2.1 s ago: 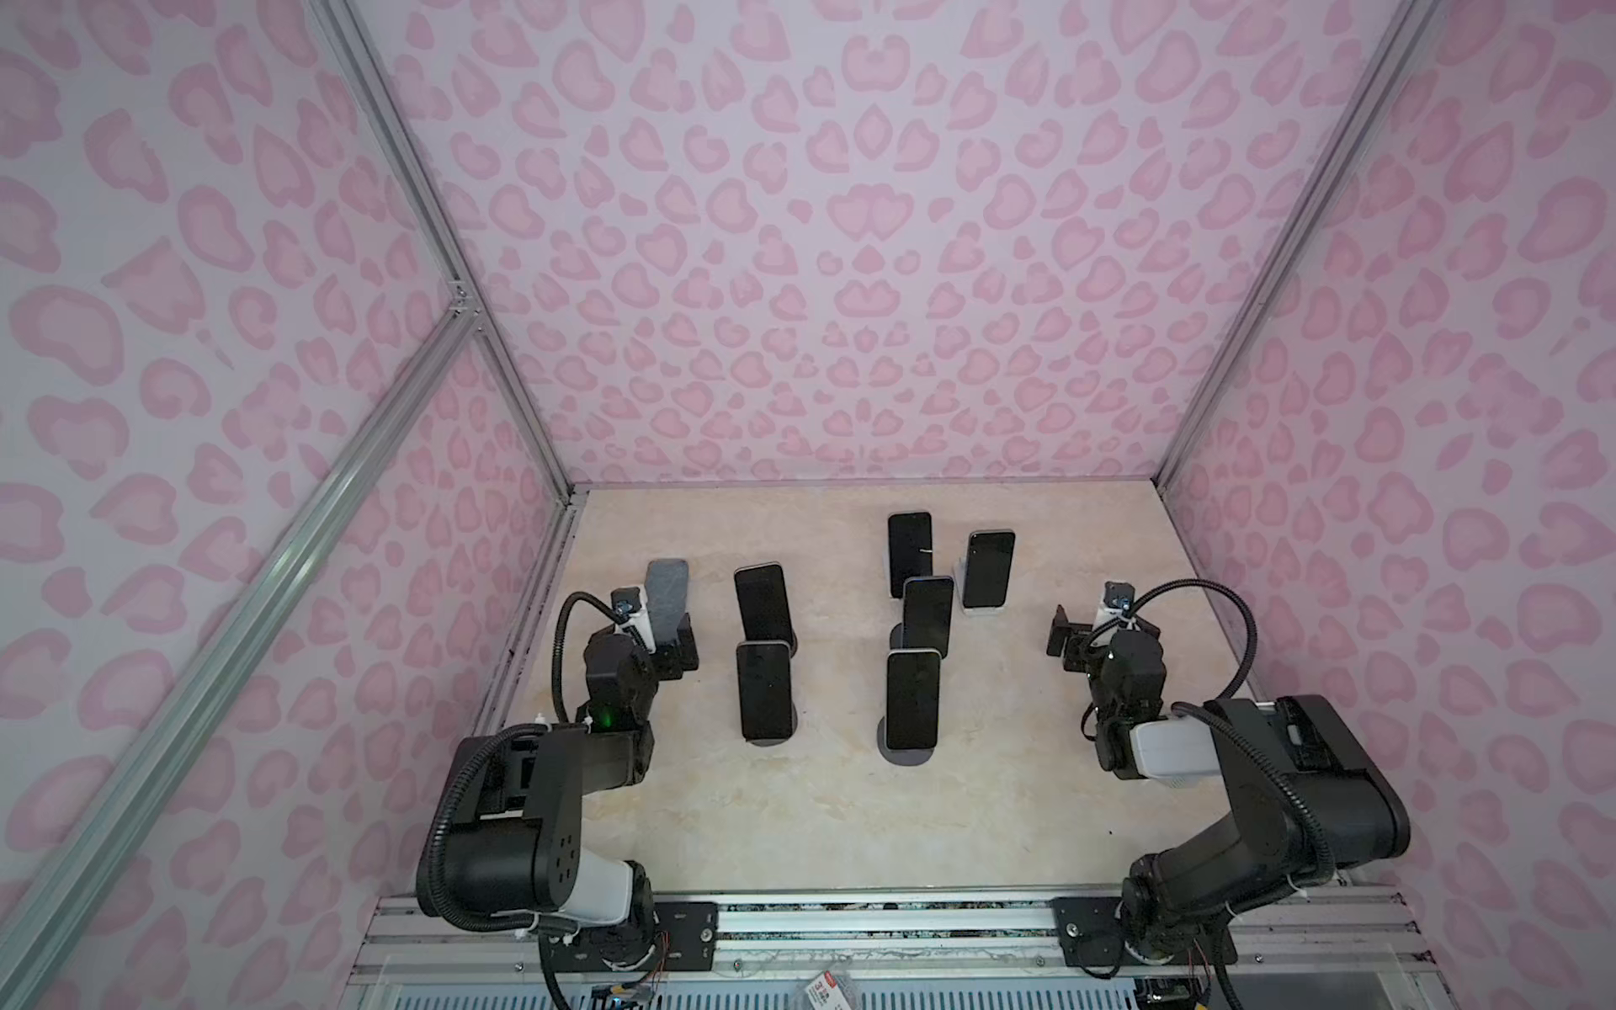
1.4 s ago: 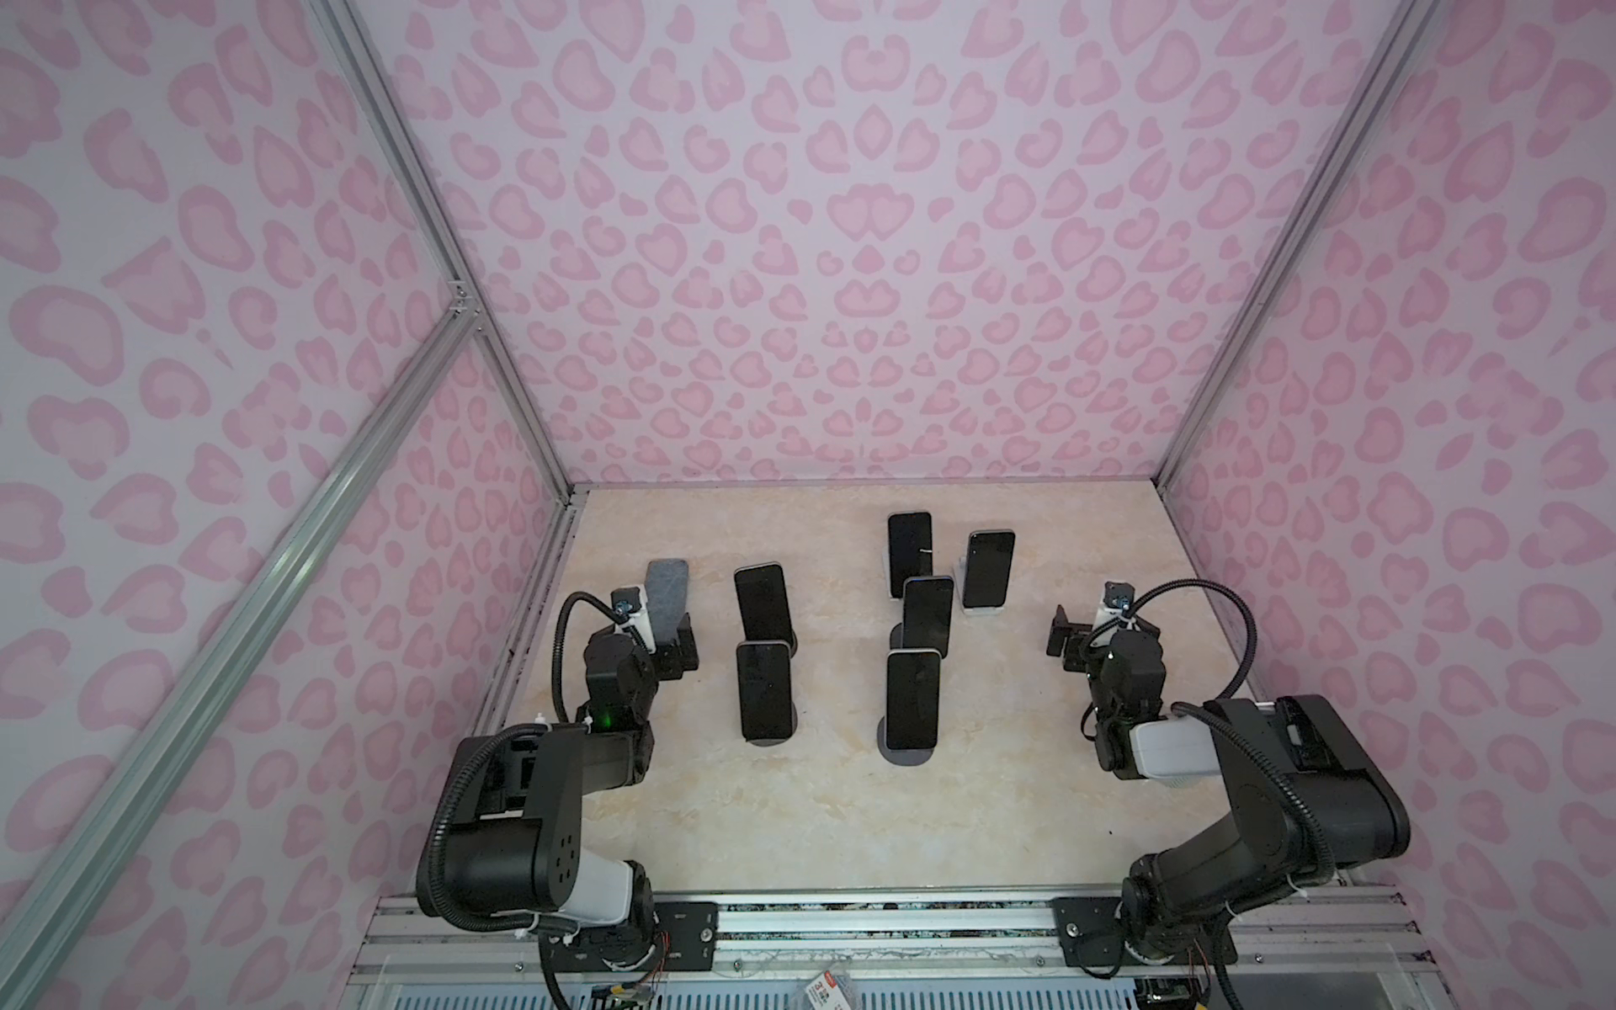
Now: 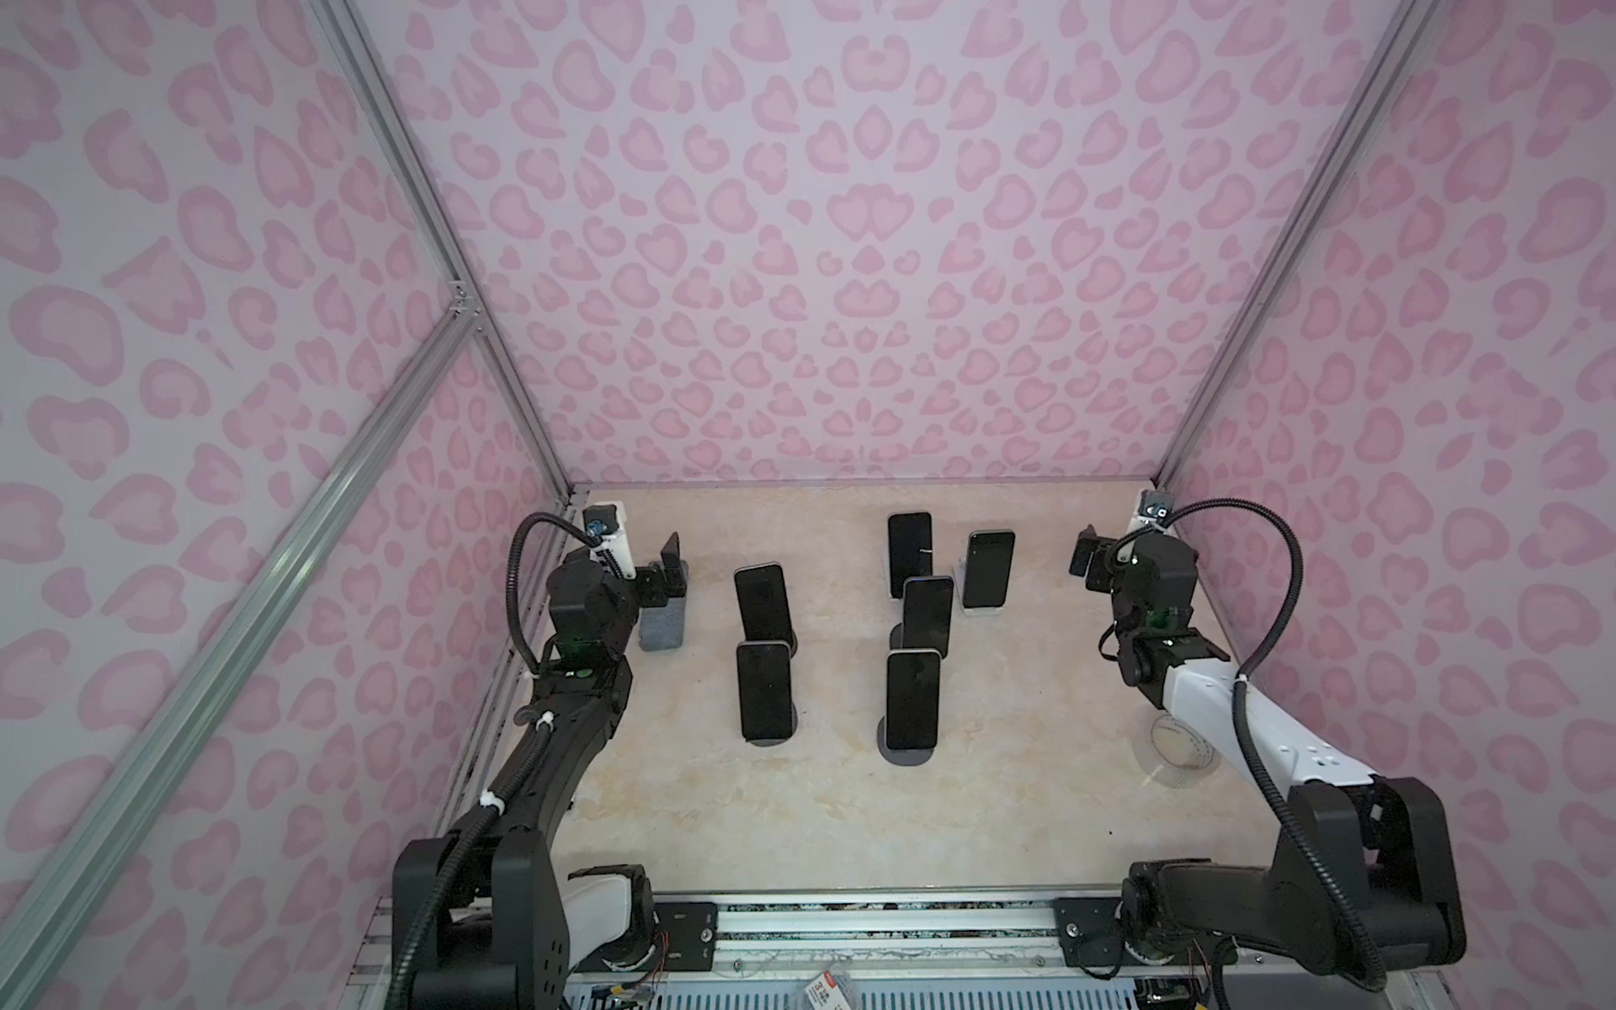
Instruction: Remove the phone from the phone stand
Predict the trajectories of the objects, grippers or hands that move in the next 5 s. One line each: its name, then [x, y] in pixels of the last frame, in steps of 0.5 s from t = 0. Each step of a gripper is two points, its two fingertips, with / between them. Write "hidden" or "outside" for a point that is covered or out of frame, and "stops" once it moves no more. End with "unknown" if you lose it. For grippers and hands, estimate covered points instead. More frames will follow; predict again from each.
robot's left gripper: [609, 539]/[676, 538] [570, 507]/[628, 474] [654, 503]/[710, 477] [691, 541]/[742, 510] [768, 551]/[819, 535] [777, 555]/[828, 541] stops
robot's right gripper: [1090, 529]/[1162, 540] [1105, 533]/[1149, 563] [1034, 560]/[1089, 576] [988, 585]/[1058, 603] [931, 609]/[1004, 623] [894, 639]/[965, 650] [879, 639]/[951, 645] [879, 655]/[948, 657] [882, 664]/[944, 664] stops

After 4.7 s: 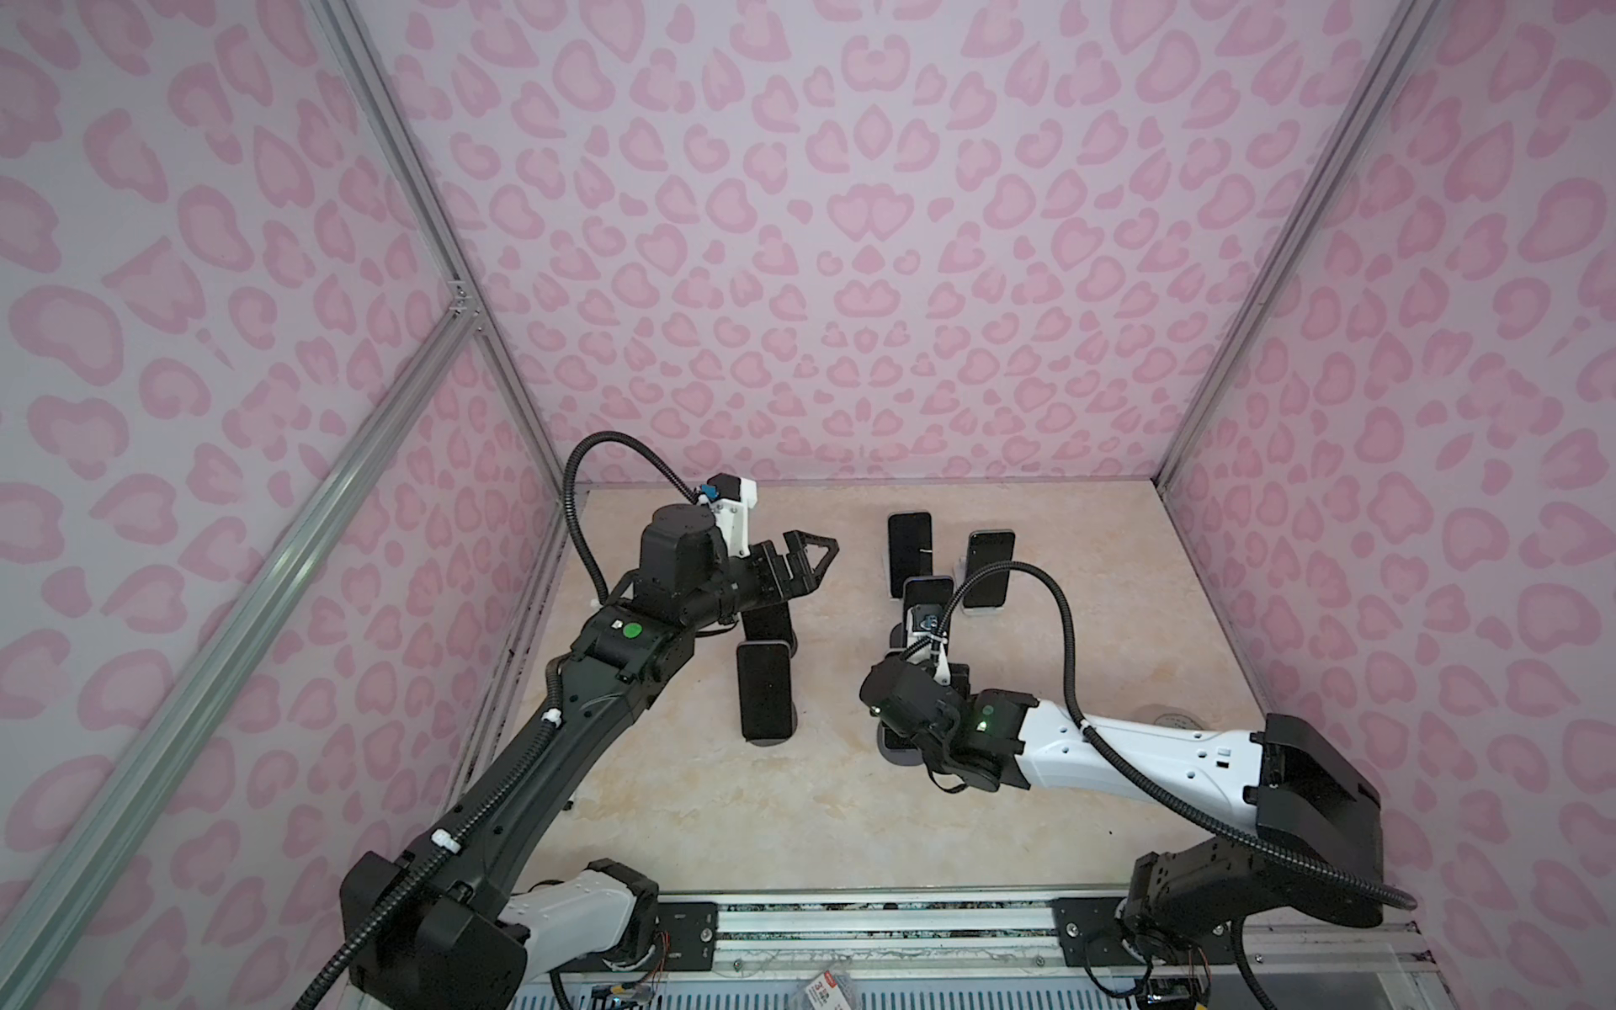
black smartphone: [912, 699] [912, 696] [914, 681] [931, 659] [1004, 666] [1030, 692] [1023, 713] [1020, 720] [1020, 725] [1015, 715] [1013, 704]
robot's right gripper: [880, 668]/[934, 666] [883, 669]/[933, 666] [882, 654]/[933, 649] [898, 628]/[952, 619] [998, 626]/[1052, 626] [1011, 659]/[1062, 660] [996, 677]/[1043, 676] [991, 685]/[1036, 683] [989, 695]/[1033, 693] [985, 689]/[1030, 688] [984, 680]/[1030, 681]

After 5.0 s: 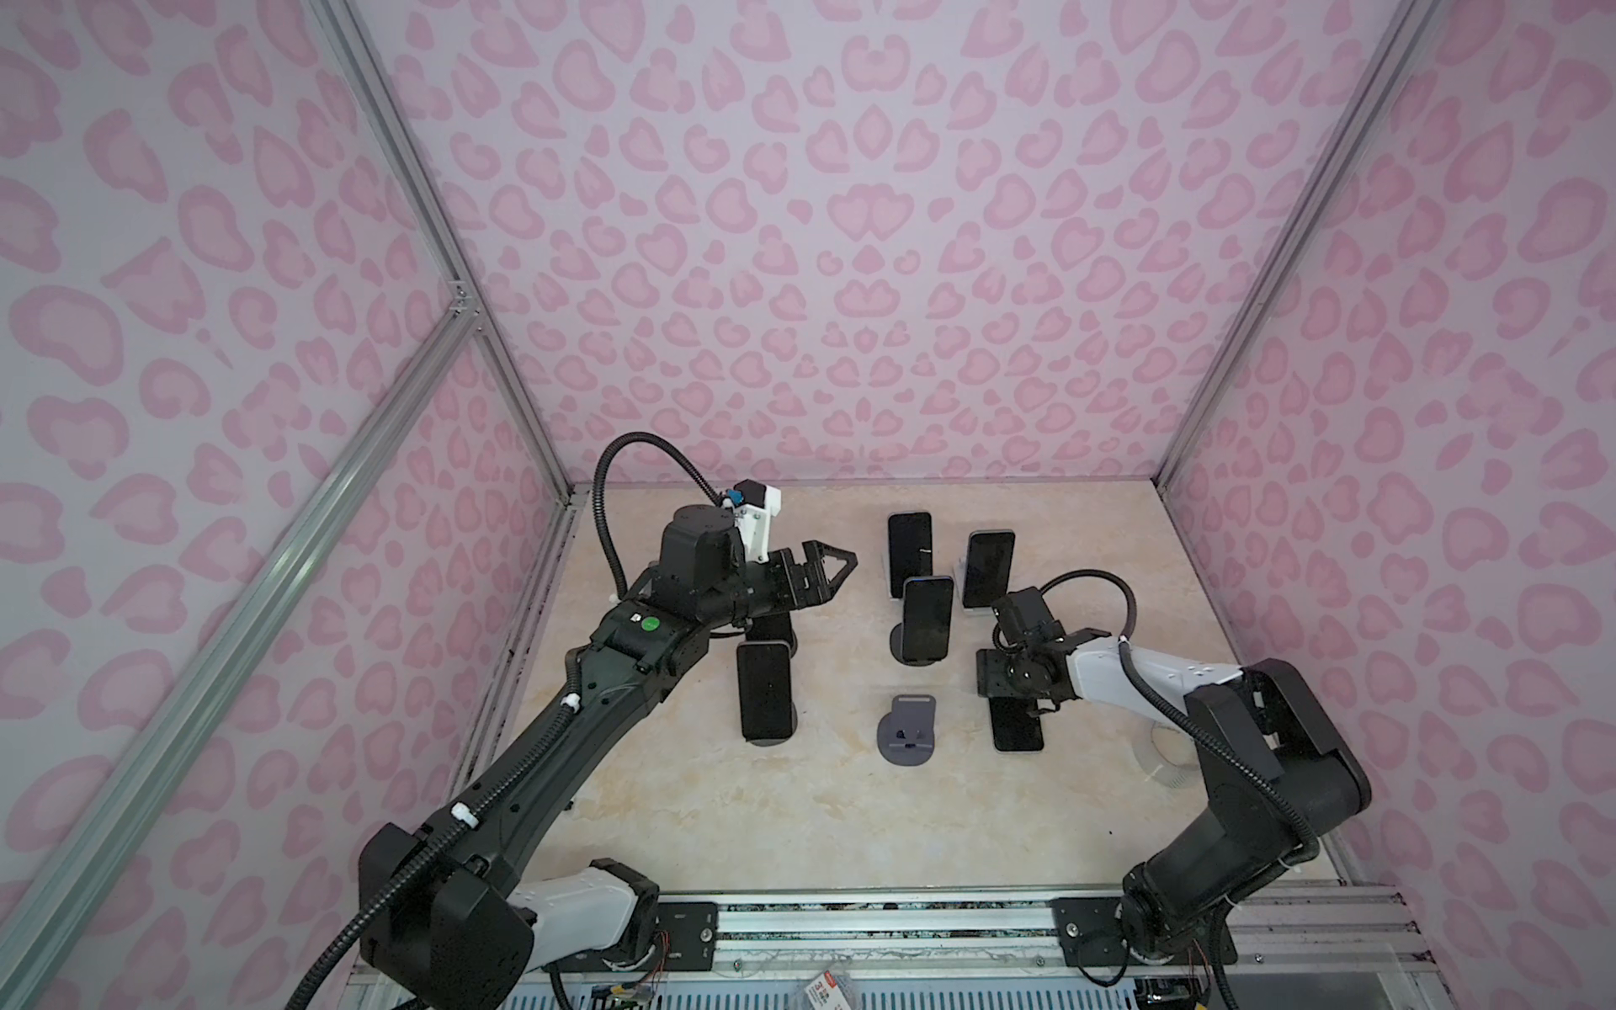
purple-grey phone stand: [906, 730] [906, 730] [906, 730] [906, 730] [906, 730] [899, 724] [888, 715] [876, 706] [864, 675] [851, 631] [838, 586]
robot's left gripper: [807, 571]/[855, 560] [806, 569]/[855, 560] [805, 568]/[854, 559] [802, 565]/[852, 557] [783, 557]/[835, 546] [784, 558]/[835, 546] [787, 560]/[838, 548] [787, 559]/[839, 549] [770, 553]/[824, 541] [746, 550]/[802, 536] [670, 552]/[730, 522]
robot's right gripper: [984, 680]/[1030, 681] [984, 678]/[1031, 679] [981, 684]/[1031, 683] [973, 643]/[1034, 643] [900, 690]/[968, 692] [884, 702]/[947, 706] [891, 703]/[935, 703] [879, 695]/[919, 689] [845, 608]/[885, 601] [824, 563]/[861, 555] [815, 551]/[851, 544]

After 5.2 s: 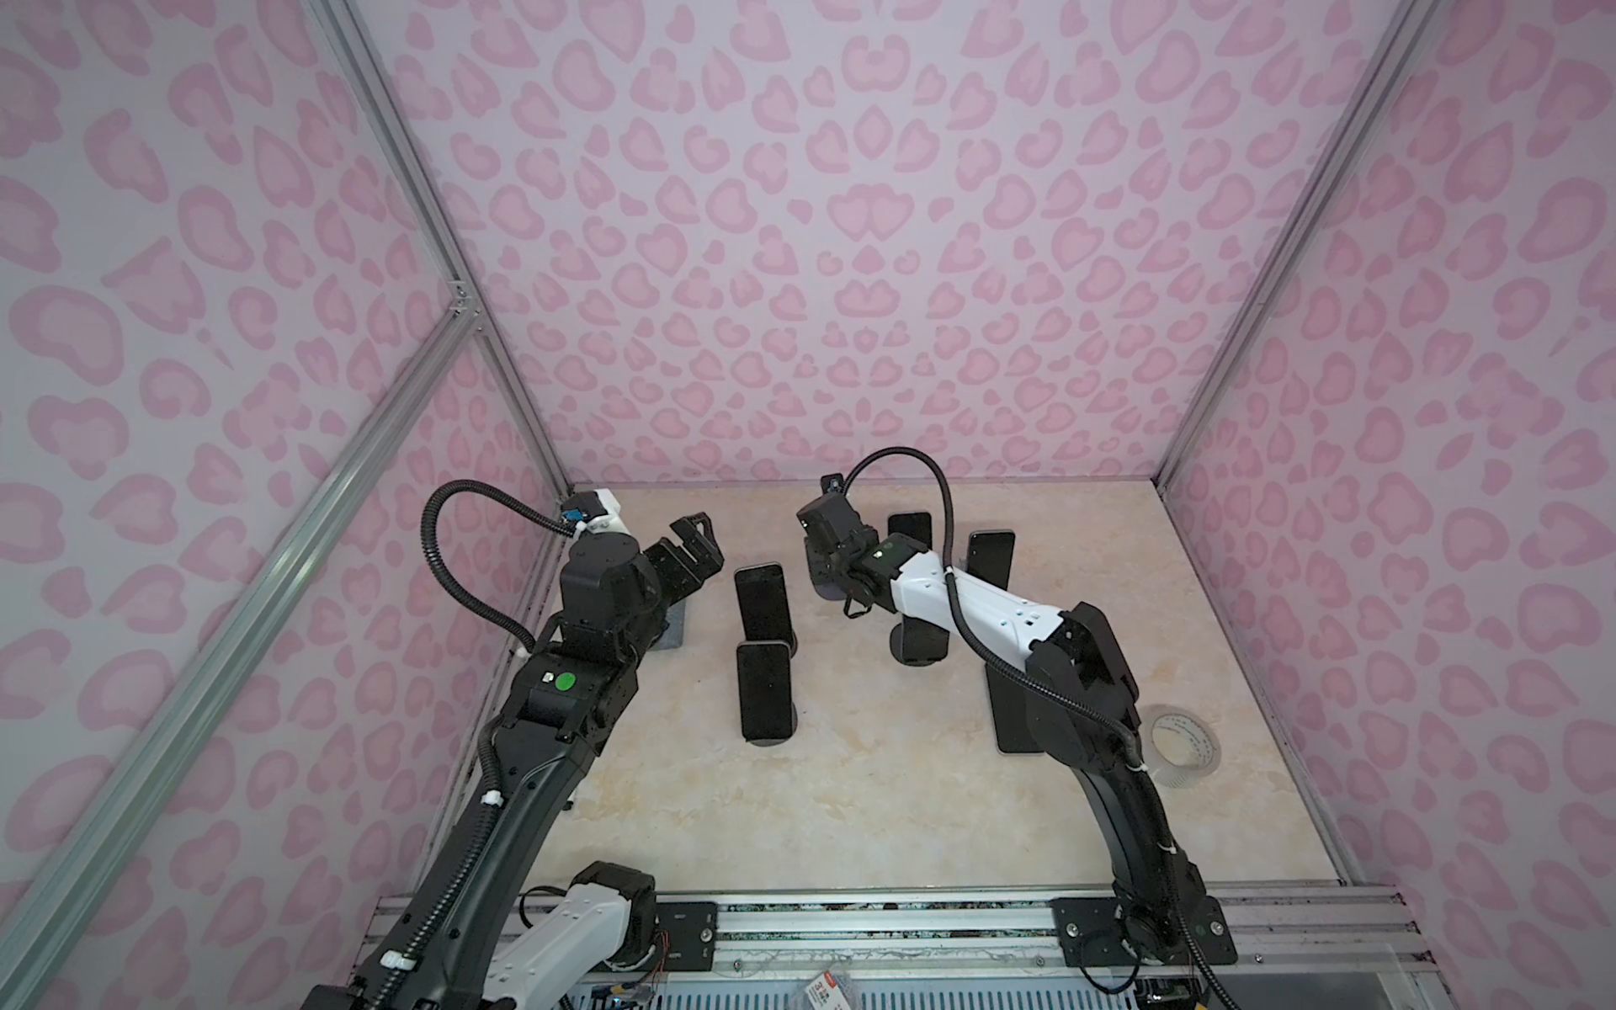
robot's left gripper: [649, 554]/[706, 517] [659, 556]/[713, 520] [667, 556]/[719, 521] [727, 544]/[774, 521] [823, 571]/[868, 566] [831, 574]/[877, 573] [834, 577]/[879, 575] [835, 576]/[880, 575] [834, 574]/[878, 573] stops
robot's right gripper: [816, 547]/[851, 540] [808, 548]/[840, 541] [800, 537]/[848, 528] [854, 534]/[909, 525] [980, 619]/[1050, 627] [925, 584]/[990, 584] [906, 589]/[968, 587] [898, 591]/[955, 586] [896, 592]/[942, 586] [902, 580]/[947, 572] [909, 598]/[955, 589]

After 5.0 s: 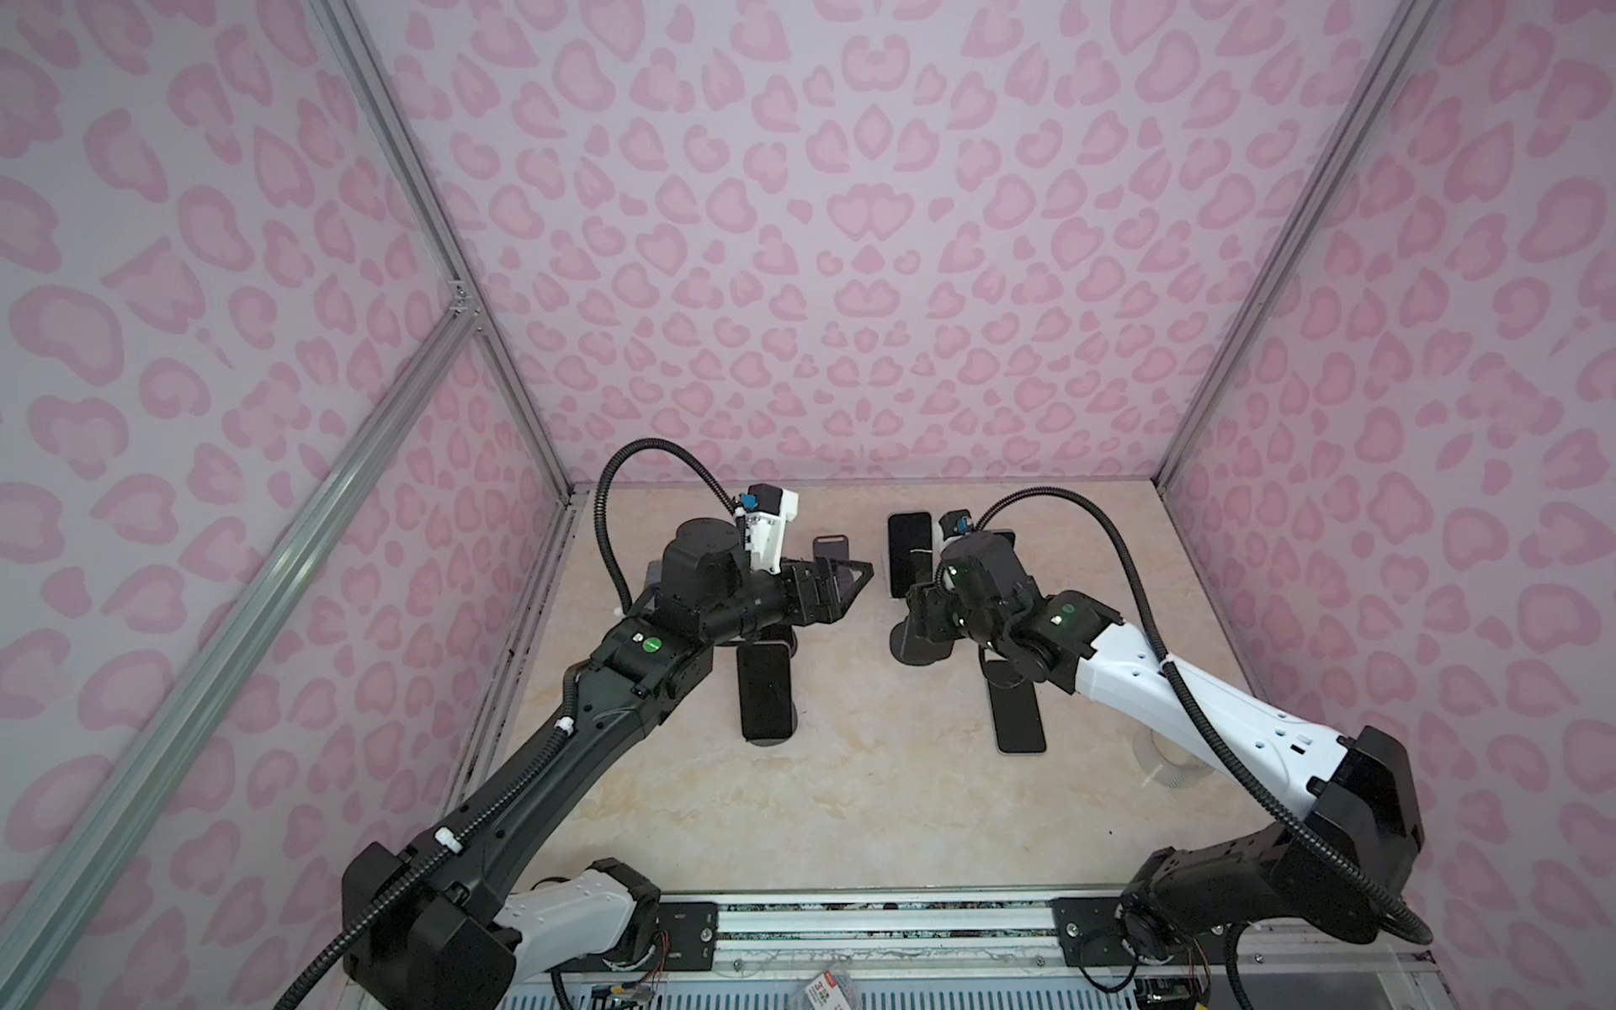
black smartphone: [937, 603] [952, 654] [957, 710] [960, 732] [967, 763] [959, 763] [957, 763] [962, 763] [962, 737] stops
robot's right gripper: [909, 598]/[955, 589] [929, 637]/[978, 626] [936, 689]/[984, 681] [934, 711]/[981, 700] [931, 713]/[974, 703] [921, 713]/[965, 705] [917, 735]/[978, 721] [933, 764]/[986, 755] [935, 736]/[981, 734] [936, 726]/[990, 726] [915, 662]/[983, 658]

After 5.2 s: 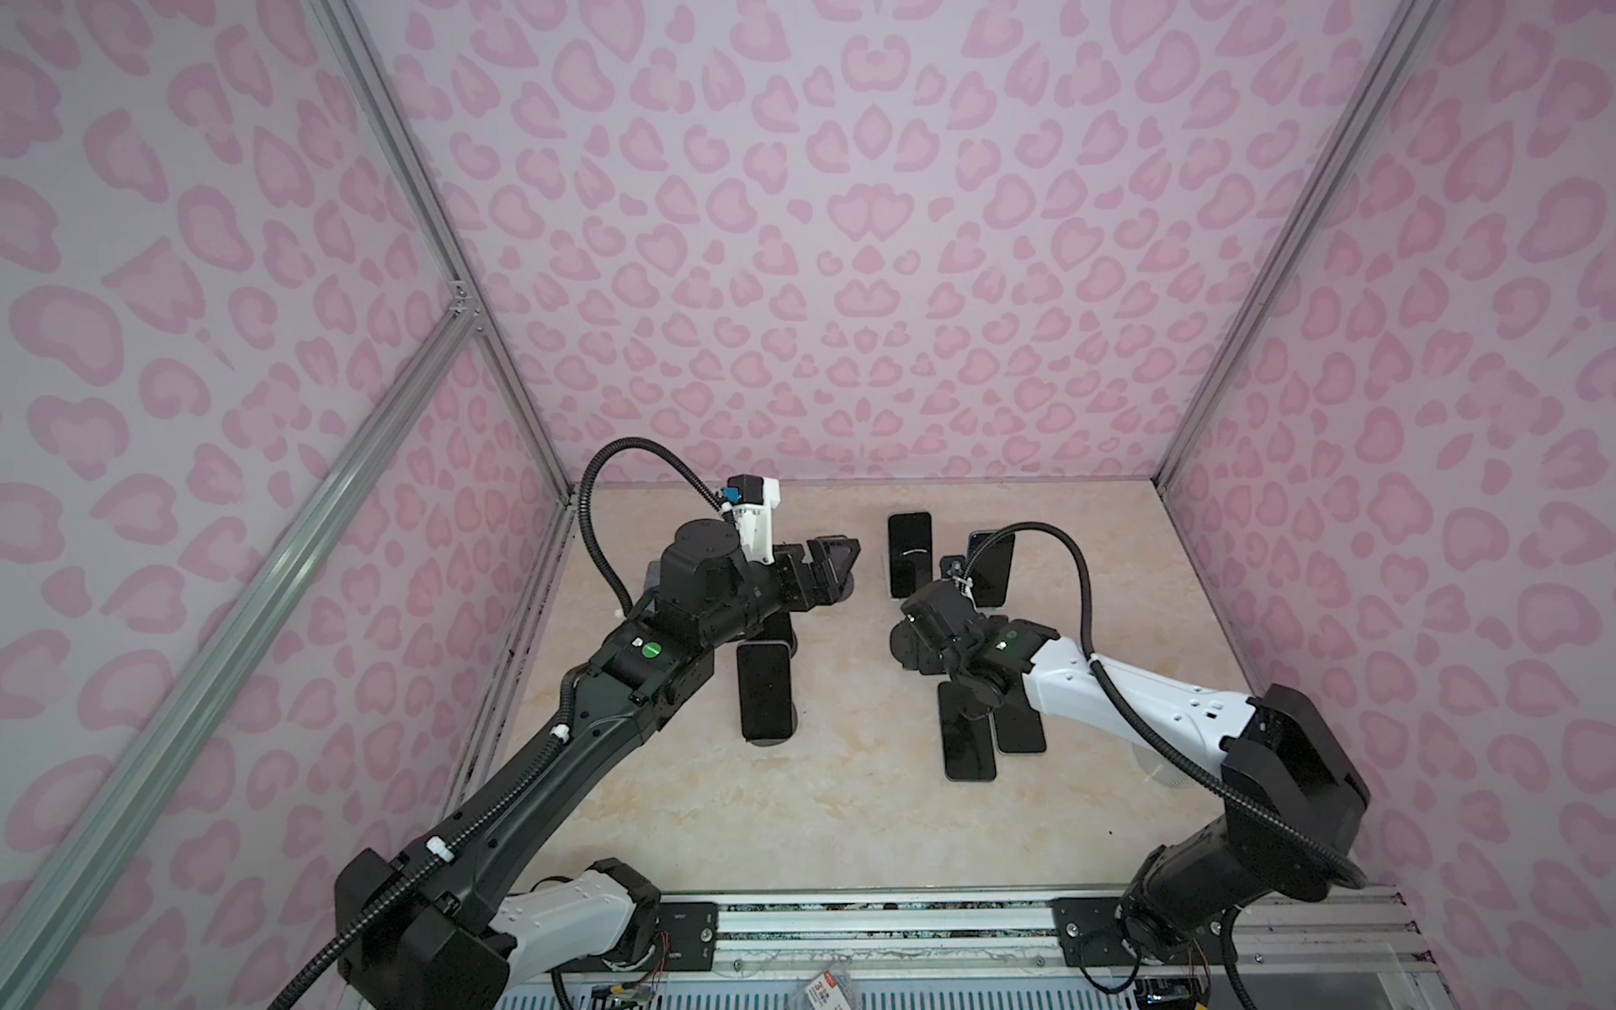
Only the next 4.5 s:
dark grey phone stand: [917, 639] [895, 634] [869, 629] [849, 622] stops
robot's left gripper: [806, 549]/[858, 546] [801, 547]/[852, 543] [797, 548]/[846, 539] [791, 546]/[840, 536] [780, 537]/[826, 525] [785, 538]/[830, 526] [831, 559]/[878, 557] [790, 548]/[846, 544] [704, 561]/[773, 550] [674, 646]/[744, 632]
robot's right gripper: [912, 634]/[978, 630] [900, 628]/[956, 624] [882, 628]/[915, 623] [834, 604]/[868, 602] [816, 610]/[865, 609] [866, 601]/[922, 599] [997, 614]/[1061, 623] [994, 581]/[1057, 594] [996, 605]/[1058, 614] [1022, 615]/[1079, 630]

